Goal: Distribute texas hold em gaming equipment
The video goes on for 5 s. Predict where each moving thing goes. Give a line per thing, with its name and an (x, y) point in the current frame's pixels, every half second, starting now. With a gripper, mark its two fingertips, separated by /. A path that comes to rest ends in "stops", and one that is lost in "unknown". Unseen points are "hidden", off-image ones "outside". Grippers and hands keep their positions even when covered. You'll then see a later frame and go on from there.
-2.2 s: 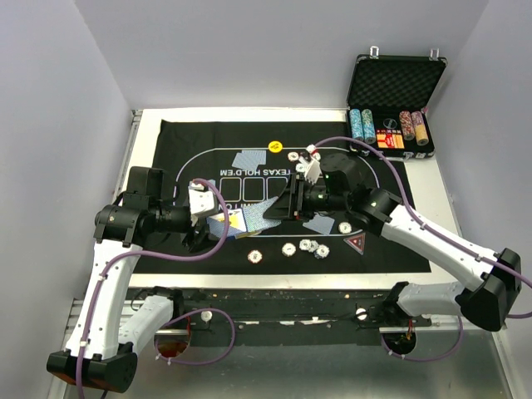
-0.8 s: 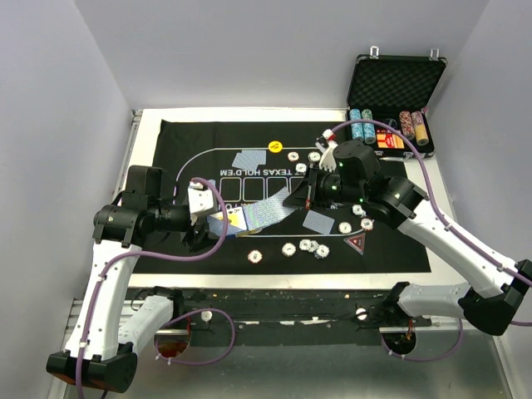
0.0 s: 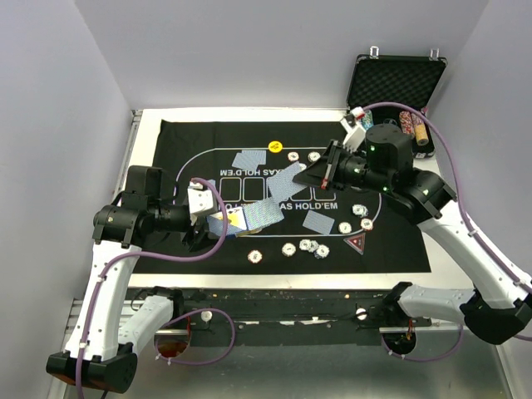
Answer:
blue-backed playing card: (287, 182) (318, 197) (318, 214) (317, 219) stops
right gripper: (293, 179)/(294, 181) (321, 195)/(322, 197) (322, 209)/(324, 211) (324, 211)/(328, 216) (317, 191)/(326, 200) (285, 181)/(298, 187) (251, 214)/(264, 215) (258, 214)/(265, 216) (265, 210)/(269, 213) stops

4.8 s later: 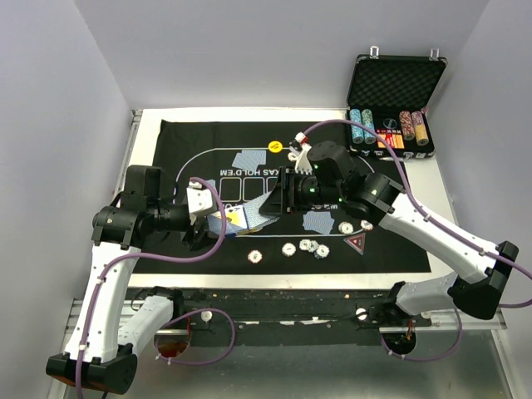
blue-backed court card: (263, 209) (264, 210) (271, 206) (272, 205) (273, 204) (274, 202) hidden hidden hidden hidden hidden
right gripper: (258, 211)/(264, 214) (265, 210)/(269, 213) (276, 205)/(278, 207) (278, 203)/(280, 205) (278, 202)/(280, 205) (279, 194)/(281, 196) (282, 180)/(284, 182) (284, 166)/(286, 168) (282, 164)/(285, 165) (261, 182)/(264, 182) (249, 197)/(253, 196)

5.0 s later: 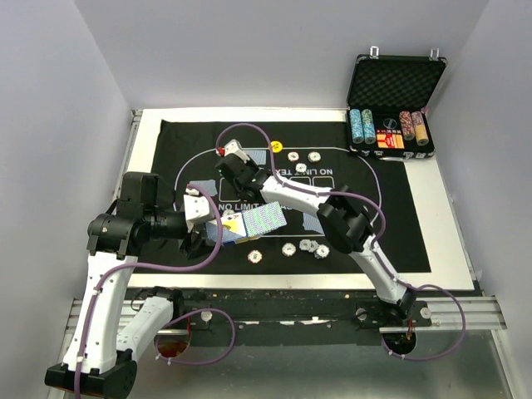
right gripper: (249, 198)/(252, 197) (240, 205)/(245, 203) (237, 206)/(244, 203) (235, 204)/(245, 202) (248, 191)/(258, 191) (250, 186)/(261, 187) (274, 157)/(285, 164) (284, 158)/(296, 165) (269, 200)/(280, 203) (260, 217)/(270, 219) (260, 221)/(268, 222)

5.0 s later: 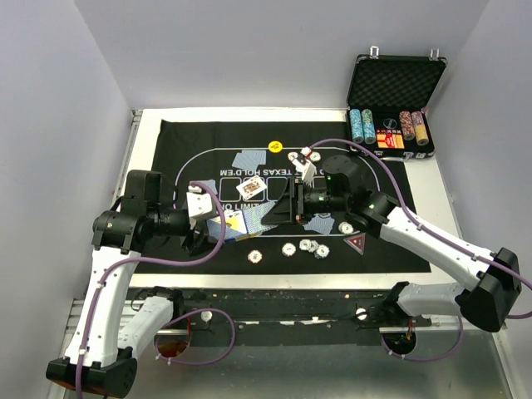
blue-backed number card: (261, 217) (262, 214) (265, 210) (265, 209) (265, 212) (268, 211) (270, 209) (267, 209) (264, 212) stops
right gripper: (260, 221)/(268, 222) (265, 218)/(269, 220) (269, 214)/(271, 217) (269, 214)/(272, 217) (269, 215)/(273, 218) (273, 214)/(277, 216) (275, 212)/(280, 214) (273, 210)/(277, 212) stops

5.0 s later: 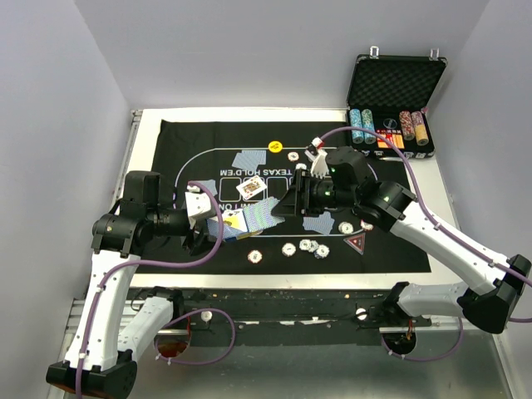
blue-backed number card: (263, 214) (262, 214) (259, 214) (258, 214) (260, 213) (262, 212) (265, 211) (268, 194) (280, 163) hidden hidden
right gripper: (270, 213)/(275, 215) (268, 209)/(274, 212) (255, 217)/(265, 218) (258, 219)/(265, 220) (264, 216)/(270, 218) (271, 214)/(274, 216) (277, 211)/(279, 213) (279, 194)/(281, 197) (289, 164)/(291, 167) (283, 166)/(287, 167) (270, 179)/(274, 180)

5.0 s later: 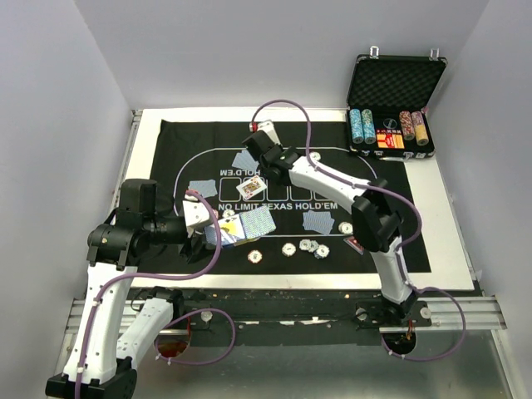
right gripper: (269, 180)/(273, 180) (249, 201)/(253, 200) (244, 207)/(248, 205) (245, 205)/(251, 202) (247, 182)/(259, 182) (256, 173)/(269, 176) (257, 188)/(269, 191) (251, 210)/(264, 212) (251, 221)/(262, 222) (258, 218)/(265, 221) (264, 214)/(268, 217)

